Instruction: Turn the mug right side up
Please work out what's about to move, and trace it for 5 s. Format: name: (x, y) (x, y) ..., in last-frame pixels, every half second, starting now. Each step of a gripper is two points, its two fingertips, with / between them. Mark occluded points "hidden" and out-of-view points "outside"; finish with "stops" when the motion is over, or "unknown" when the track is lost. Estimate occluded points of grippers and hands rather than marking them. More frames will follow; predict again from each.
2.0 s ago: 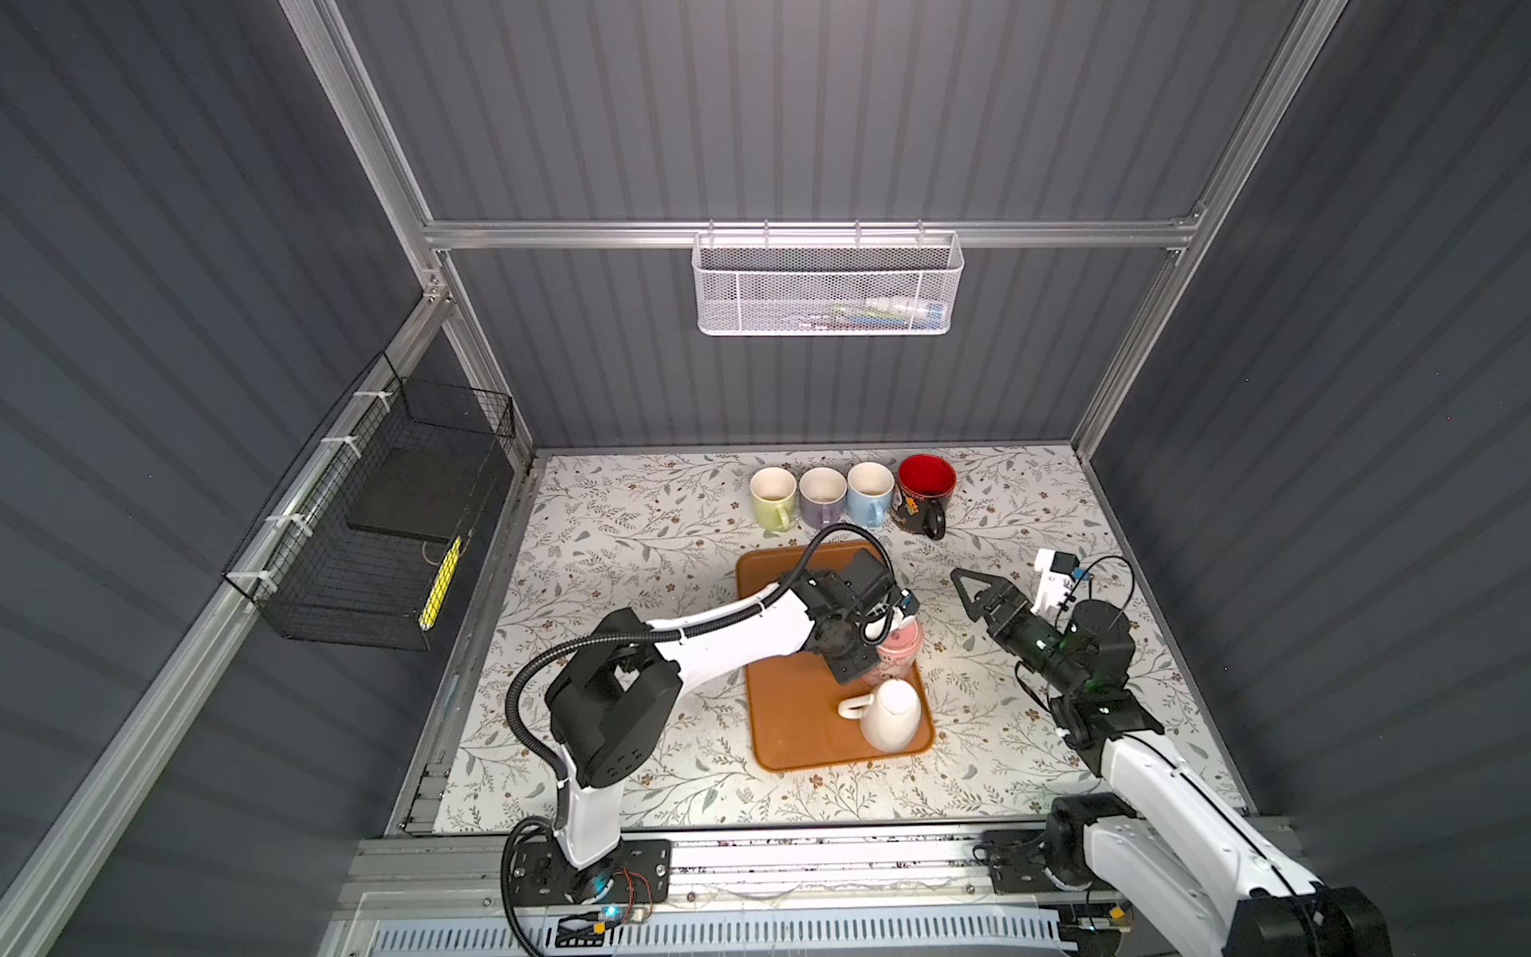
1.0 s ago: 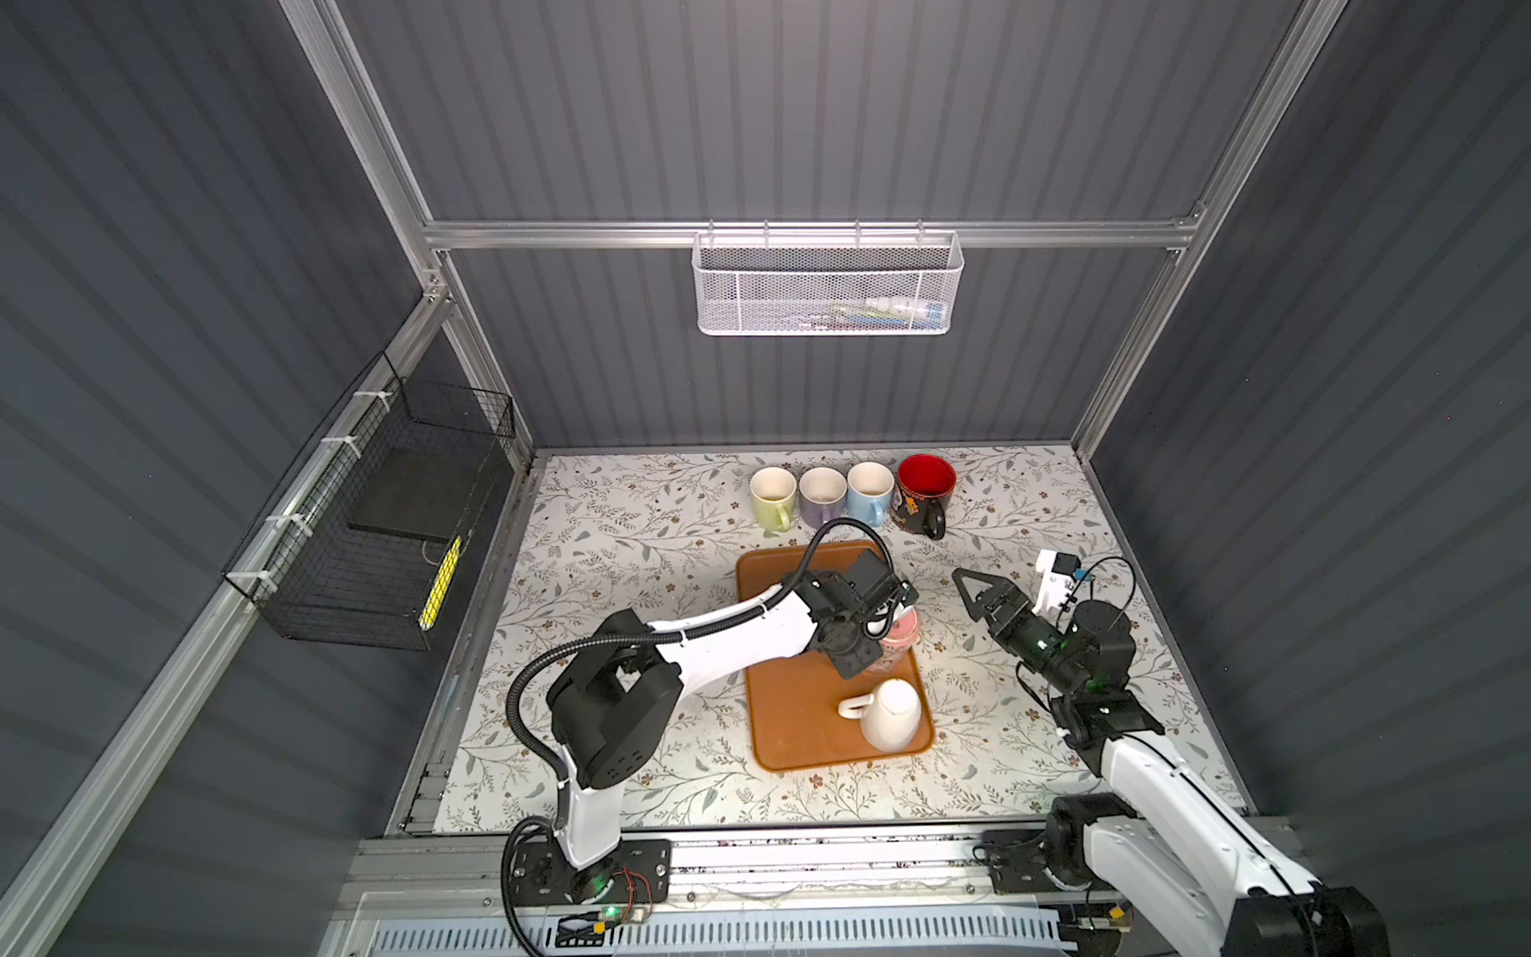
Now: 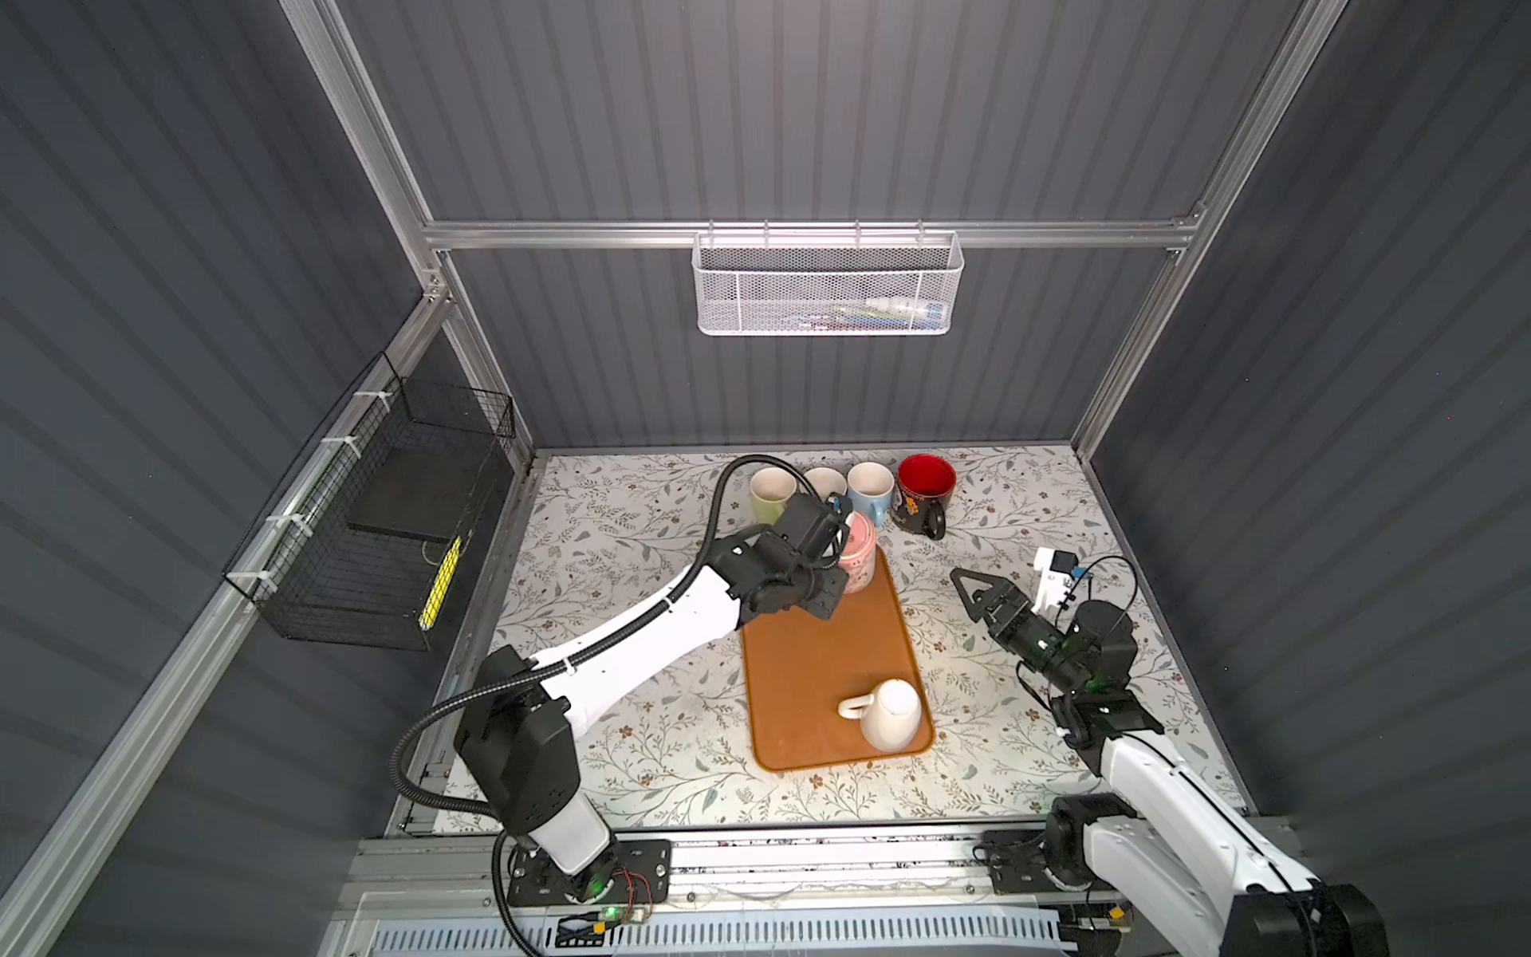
pink patterned mug: (852, 550) (828, 522) (823, 495) (830, 481) (832, 481) (840, 483) (835, 481) (828, 481) (825, 483) (822, 490) (802, 504)
robot's left gripper: (822, 574)/(832, 580) (806, 554)/(817, 557) (811, 533)/(820, 534) (824, 522)/(832, 524) (830, 522)/(836, 524) (837, 525)/(842, 527) (837, 522)/(841, 525) (831, 524)/(835, 526) (824, 522)/(832, 527) (797, 529)/(820, 541) (723, 545)/(769, 558)
robot's right gripper: (954, 573)/(974, 593) (951, 570)/(962, 579) (944, 573)/(943, 566) (904, 561)/(898, 546) (875, 547)/(868, 535) (861, 529)/(854, 522) (850, 523)/(845, 520) (845, 523)/(841, 522) (843, 524)/(840, 523) (845, 526)/(842, 524) (829, 536)/(832, 536)

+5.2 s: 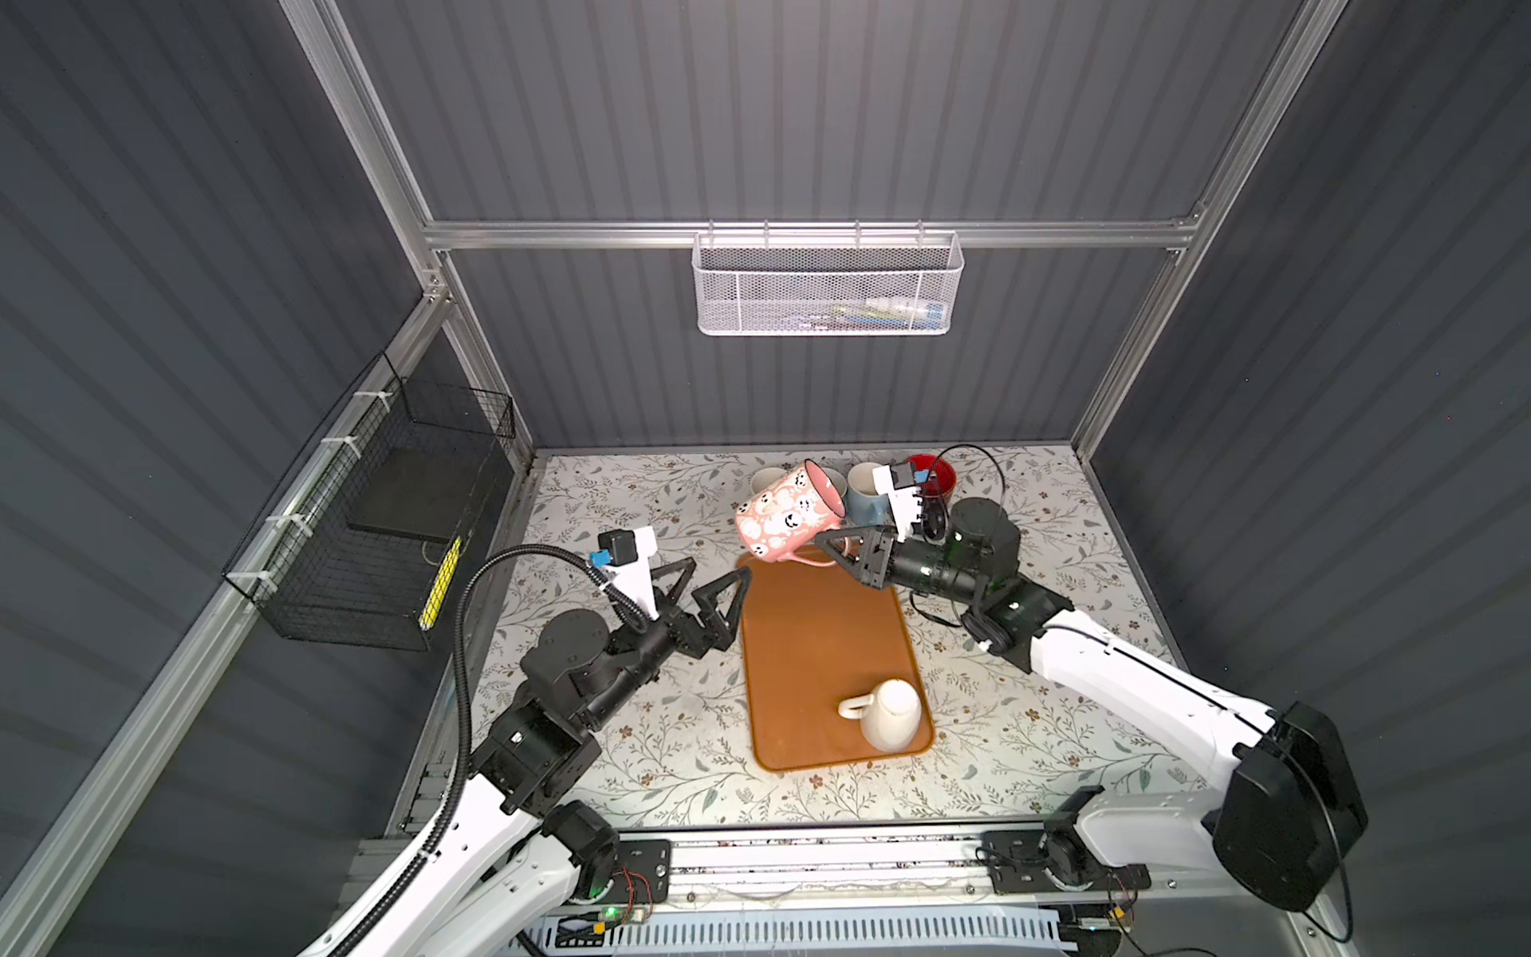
pink patterned mug: (789, 512) (761, 517) (735, 514) (716, 510) stops
robot's left gripper: (695, 561)/(747, 570) (630, 584)/(693, 586) (572, 610)/(644, 597) (559, 620)/(632, 604) (561, 620)/(635, 604) (569, 619)/(642, 604) (571, 619)/(645, 604) (571, 619)/(645, 604) (571, 619)/(645, 604) (579, 618)/(652, 607) (622, 598)/(694, 603)
robot's right gripper: (816, 538)/(821, 537) (779, 537)/(788, 535) (744, 529)/(755, 526) (721, 528)/(732, 523) (719, 521)/(729, 515) (726, 518)/(736, 513) (731, 512)/(741, 508) (729, 514)/(739, 509) (729, 519)/(739, 515) (714, 514)/(742, 501) (721, 492)/(762, 473)

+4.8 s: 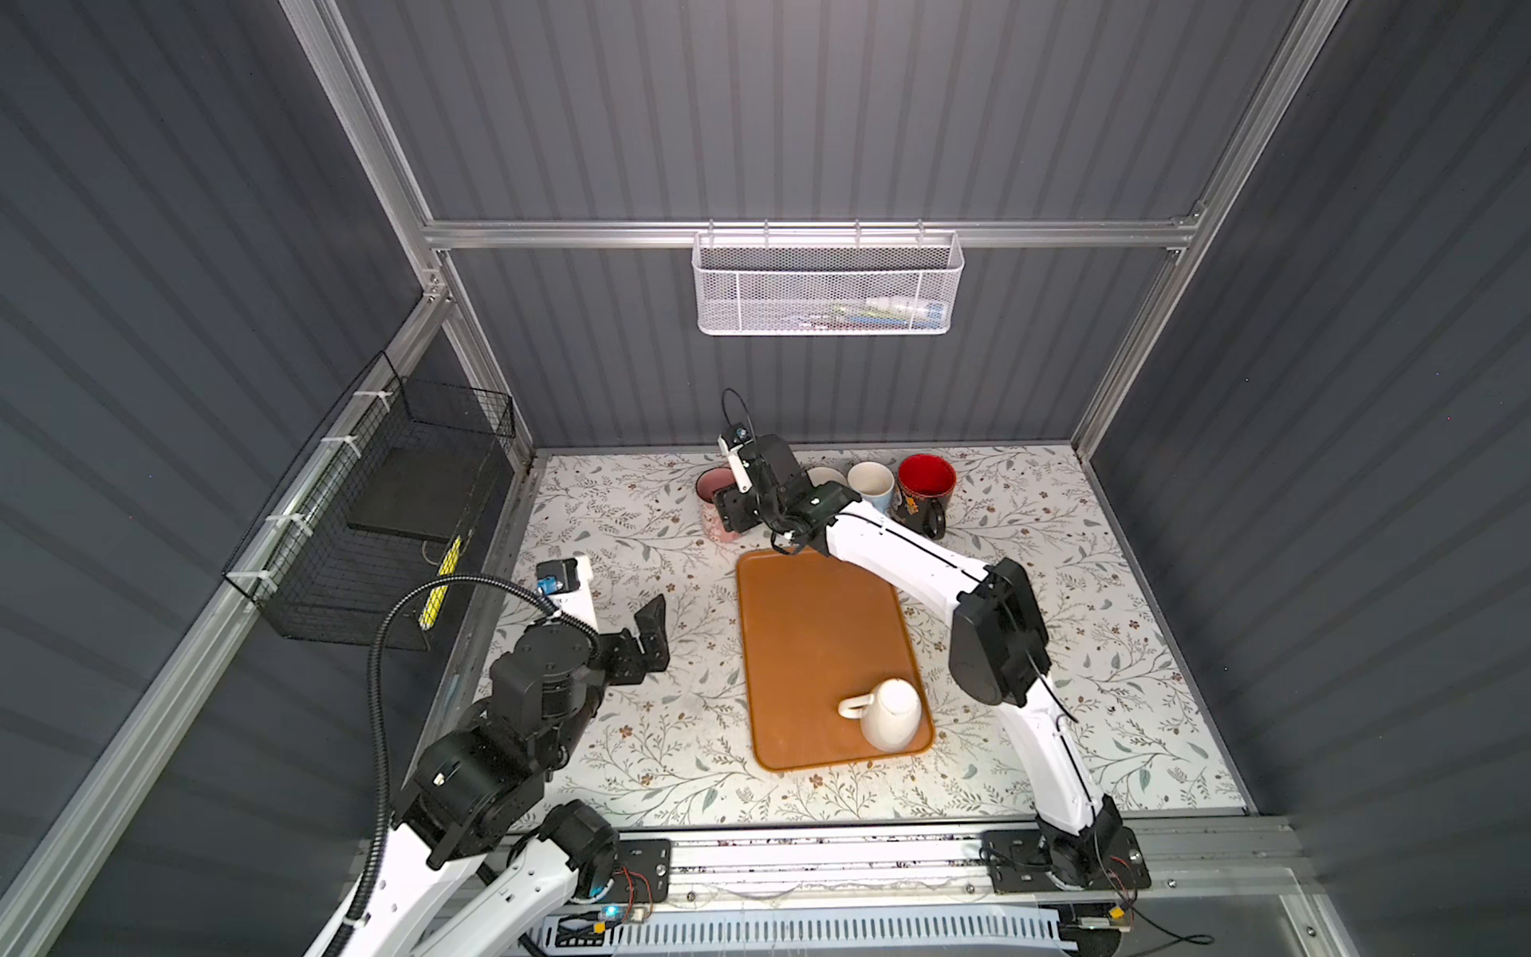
white mug: (888, 713) (888, 713) (888, 713) (888, 713) (888, 713) (888, 713) (885, 704) (881, 683) (874, 669) (867, 656) (866, 653)
robot's left gripper: (591, 605)/(665, 600) (671, 602)/(734, 615) (726, 630)/(777, 647) (777, 650)/(805, 660) (805, 657)/(810, 659) (828, 680)/(829, 680) (839, 693)/(841, 694) (840, 706)/(841, 707) (857, 722)/(858, 722) (865, 724)/(867, 725) (856, 696)/(857, 697)
robot's right gripper: (711, 501)/(749, 484) (759, 511)/(805, 489) (857, 584)/(899, 567) (928, 657)/(931, 656) (927, 723)/(929, 722) (904, 738)/(907, 737) (904, 724)/(907, 723) (905, 699)/(907, 698) (899, 681)/(901, 681) (891, 666)/(893, 665) (892, 666)/(910, 665)

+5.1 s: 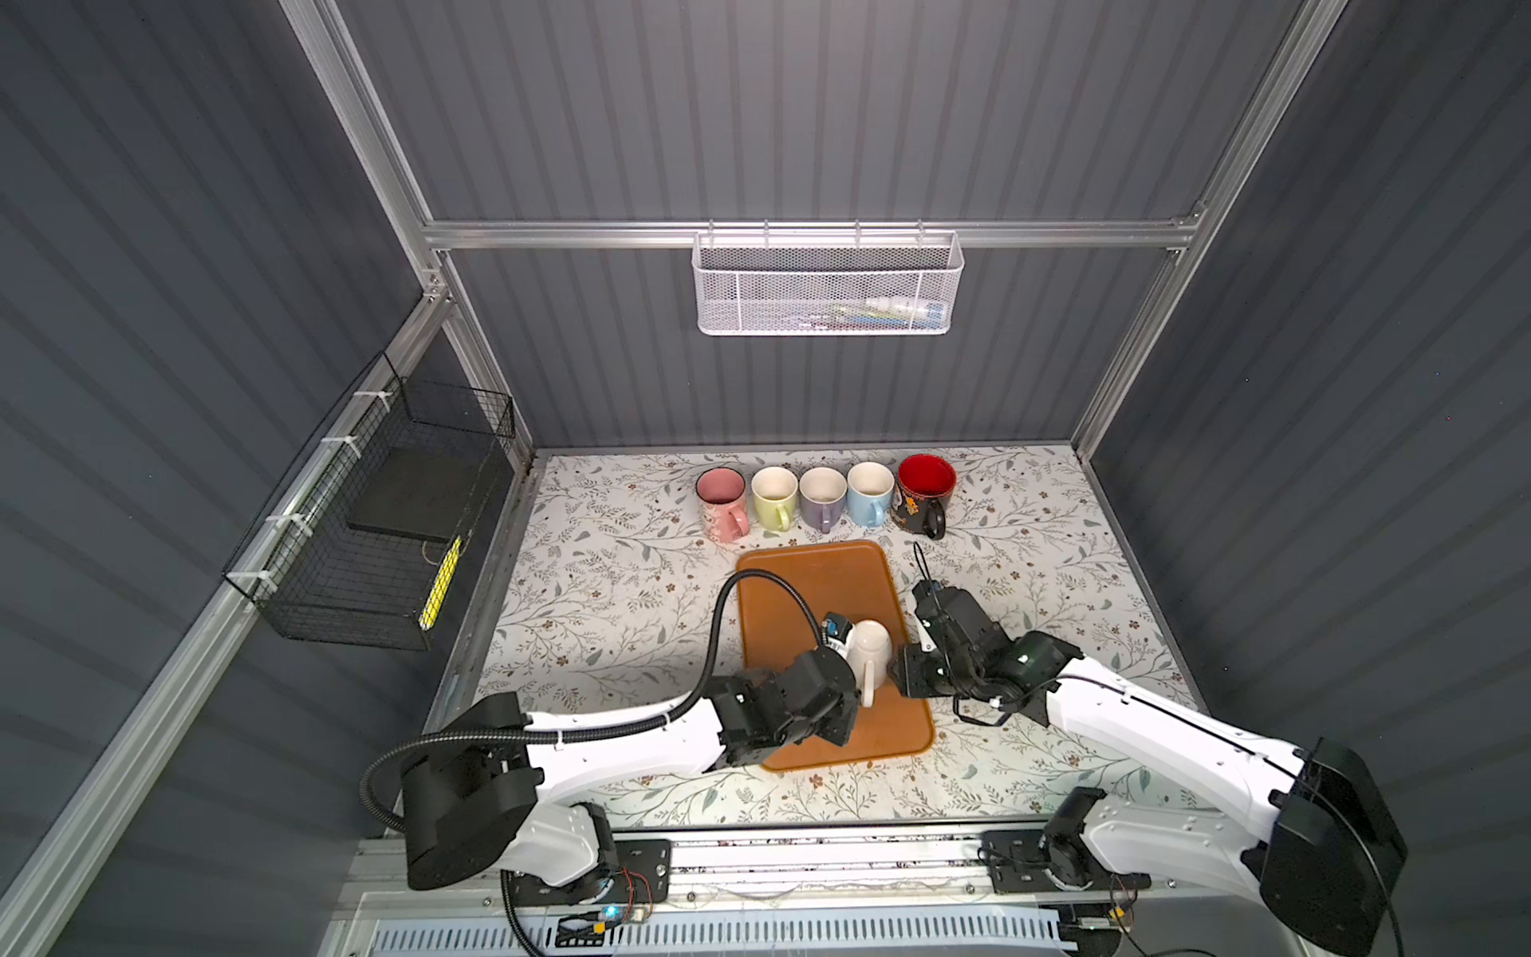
white mug: (866, 653) (864, 656) (864, 656) hidden hidden hidden (852, 633) (855, 620) (870, 608) stops
robot's left gripper: (848, 693)/(850, 693) (793, 672)/(815, 680) (760, 677)/(792, 688) (754, 679)/(789, 692) (754, 681)/(790, 694) (752, 680)/(789, 693) (743, 674)/(800, 691) (746, 677)/(803, 693) (771, 679)/(819, 692) (810, 684)/(842, 694) (826, 666)/(845, 674)
robot's right gripper: (888, 670)/(912, 668) (870, 672)/(900, 671) (855, 668)/(883, 668) (861, 673)/(880, 673) (867, 672)/(876, 672) (865, 672)/(874, 672) (858, 659)/(867, 657) (859, 647)/(867, 646) (874, 639)/(881, 638) stops

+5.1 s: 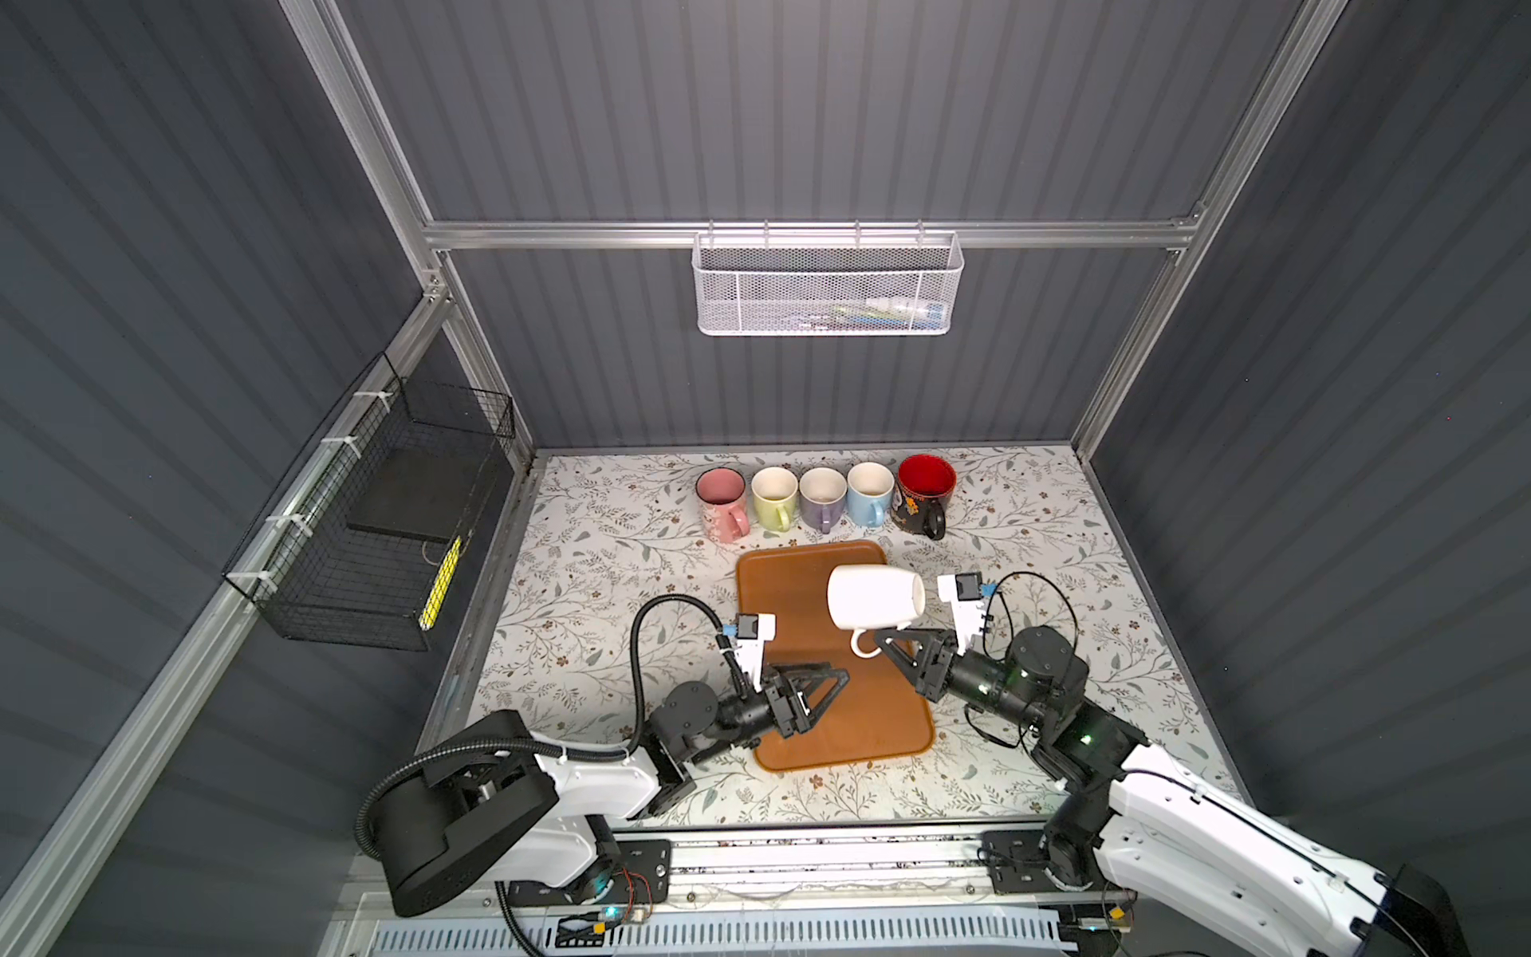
white mug: (876, 601) (864, 598) (860, 596) (859, 594) (854, 590) (840, 583) (788, 556) (724, 554) hidden hidden hidden
robot's left gripper: (829, 665)/(846, 672) (837, 637)/(846, 642) (852, 627)/(857, 632) (853, 629)/(856, 632) (854, 629)/(855, 630) (831, 620)/(834, 621) (790, 592)/(796, 593) (711, 590)/(721, 591) (654, 580)/(664, 581) (653, 557)/(663, 557) (662, 545)/(670, 544)
robot's right gripper: (876, 634)/(880, 633) (867, 636)/(869, 633) (863, 633)/(865, 631) (861, 632)/(863, 629) (862, 631)/(864, 629) (863, 635)/(872, 622) (869, 635)/(892, 623) (869, 623)/(905, 609) (880, 622)/(923, 612) (882, 632)/(927, 624) (885, 630)/(929, 626)

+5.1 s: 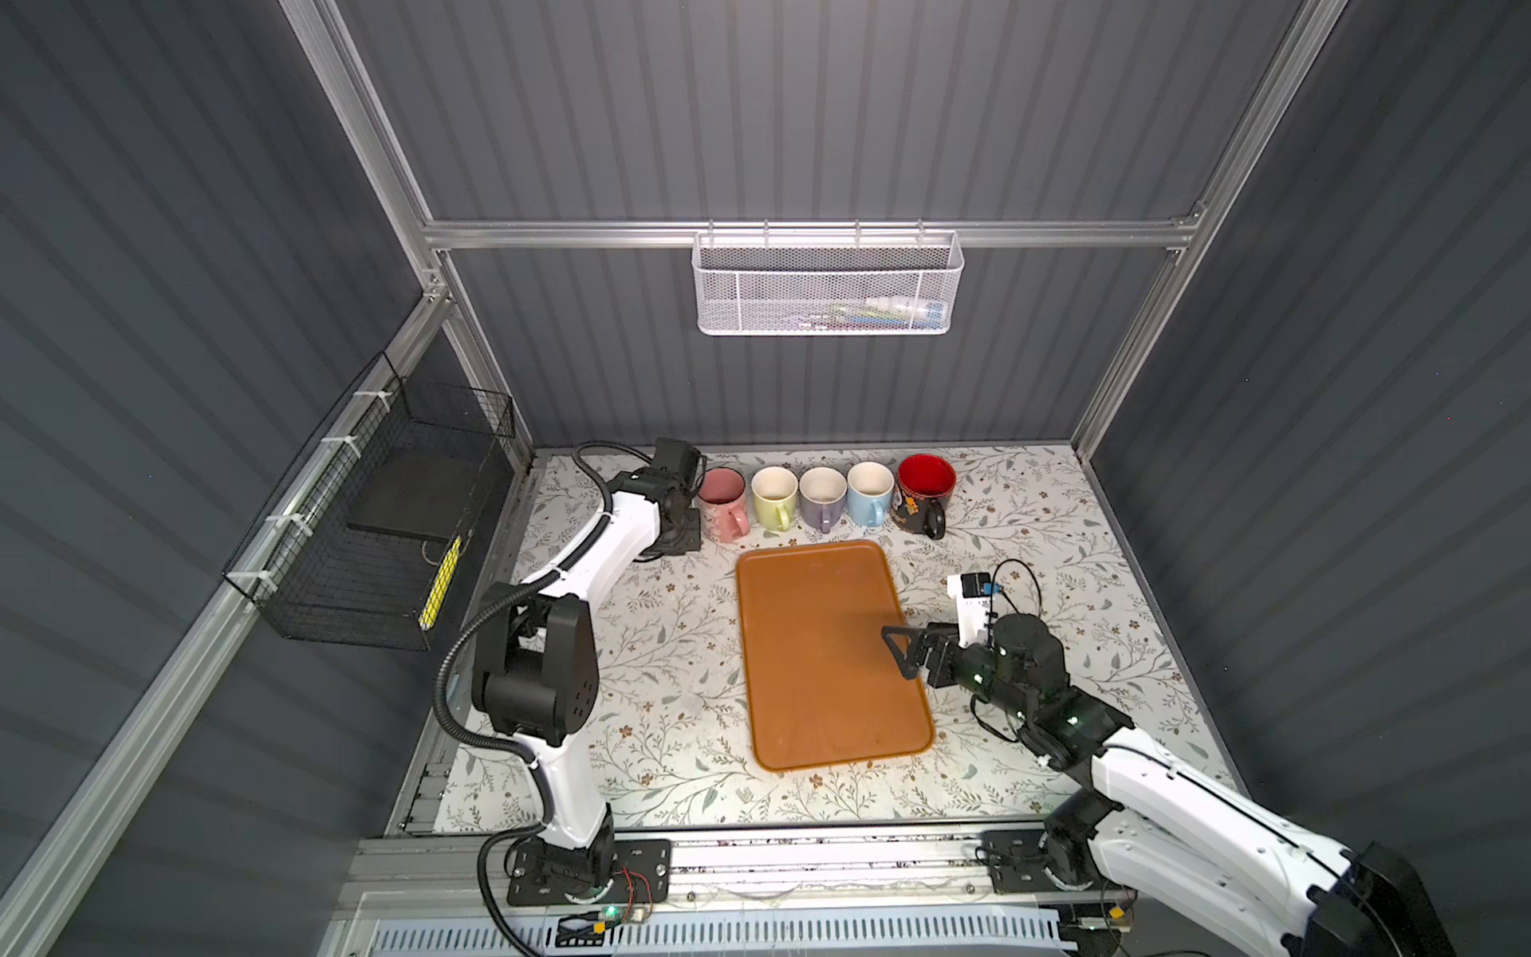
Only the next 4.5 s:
robot's left gripper: (664, 543)/(672, 542) (665, 535)/(673, 535) (670, 539)/(678, 538) (671, 535)/(678, 534) (671, 534)/(679, 534) (659, 527)/(687, 525) (621, 511)/(671, 506) (575, 578)/(642, 564) (585, 587)/(645, 576) (573, 582)/(631, 573)
robot's right gripper: (884, 631)/(927, 627) (886, 629)/(925, 631) (887, 627)/(925, 631) (886, 629)/(922, 634) (886, 629)/(921, 634) (892, 625)/(927, 629) (915, 620)/(958, 622) (943, 613)/(994, 616) (983, 608)/(1048, 613) (995, 591)/(1062, 599)

